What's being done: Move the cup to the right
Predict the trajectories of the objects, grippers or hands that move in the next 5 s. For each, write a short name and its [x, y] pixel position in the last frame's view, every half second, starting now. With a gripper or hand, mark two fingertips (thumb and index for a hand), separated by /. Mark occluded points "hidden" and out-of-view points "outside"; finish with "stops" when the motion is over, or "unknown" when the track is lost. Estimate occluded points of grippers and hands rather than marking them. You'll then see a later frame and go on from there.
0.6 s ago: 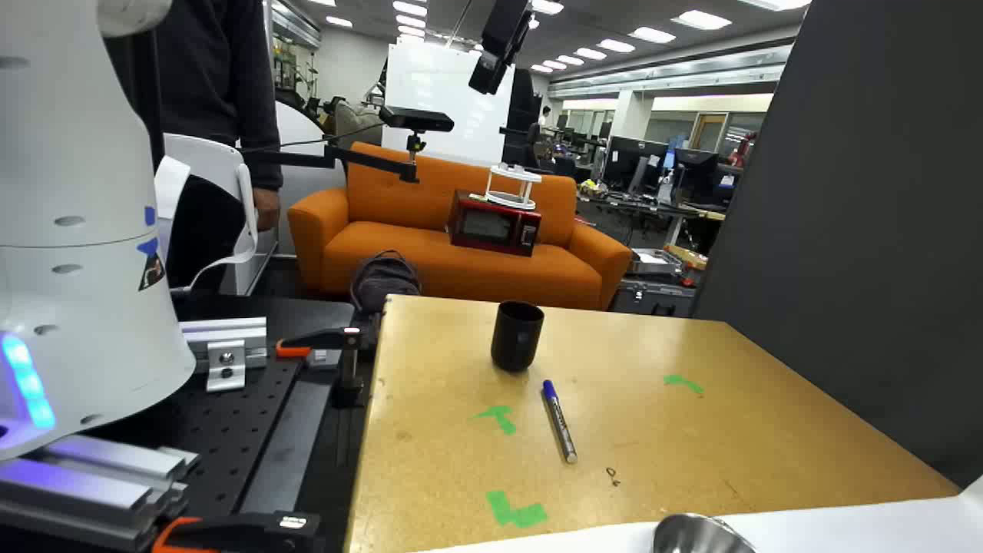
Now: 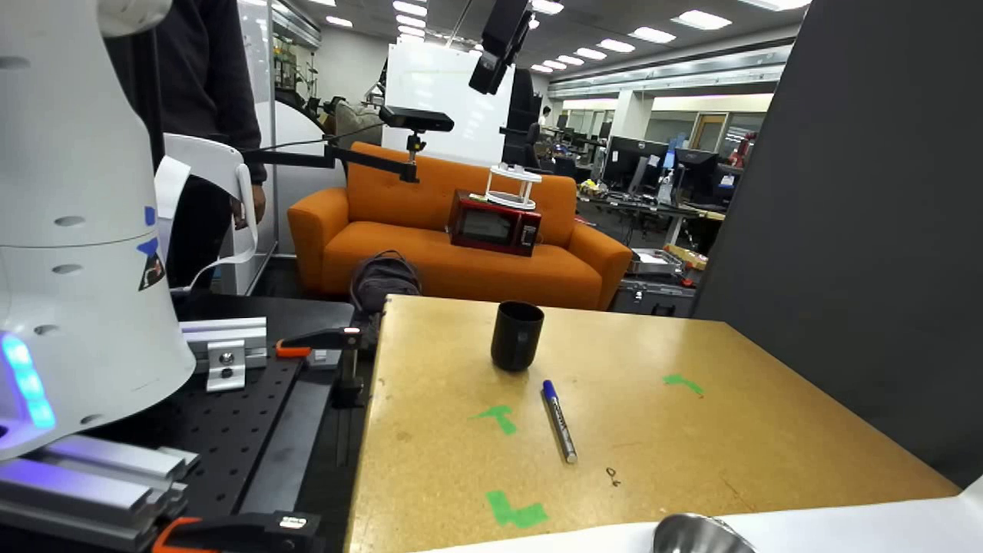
person's hand: [247, 218]/[253, 224] [232, 217]/[239, 222] [217, 217]/[225, 220] [209, 217]/[220, 219] [209, 217]/[220, 218] [208, 216]/[219, 218] [207, 215]/[218, 218] [206, 213]/[215, 217] [208, 209]/[216, 214] [208, 206]/[216, 211] [203, 211]/[210, 216]
gripper: [483, 92]/[489, 92] [481, 98]/[485, 97] [504, 160]/[483, 151] [498, 233]/[464, 212] [509, 246]/[466, 226] [509, 248]/[465, 228] [501, 277]/[456, 259] [510, 293]/[465, 278] [517, 306]/[471, 293] [511, 325]/[471, 314] [501, 328]/[485, 324]

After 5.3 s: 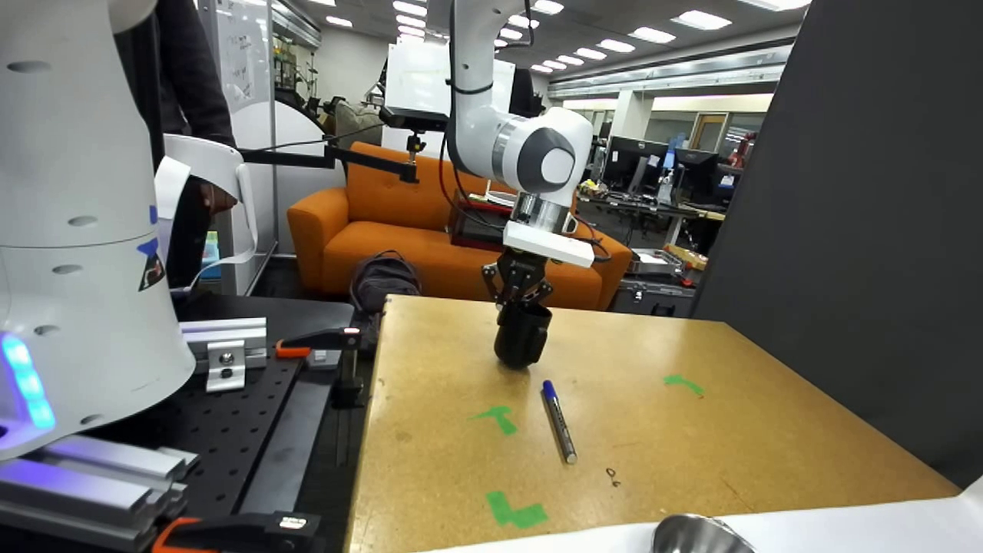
black mug: [522, 335] [535, 338] [539, 368] [543, 400] [542, 426] [532, 432] [522, 438] [515, 442] stops
gripper: [505, 323]/[501, 323] [516, 324]/[512, 324] [516, 348]/[512, 347] [522, 374]/[518, 372] [517, 405]/[513, 403] [494, 419]/[490, 417] [499, 422]/[487, 415] [519, 426]/[475, 404] [529, 406]/[469, 379] [532, 357]/[474, 335] [518, 297]/[462, 276]

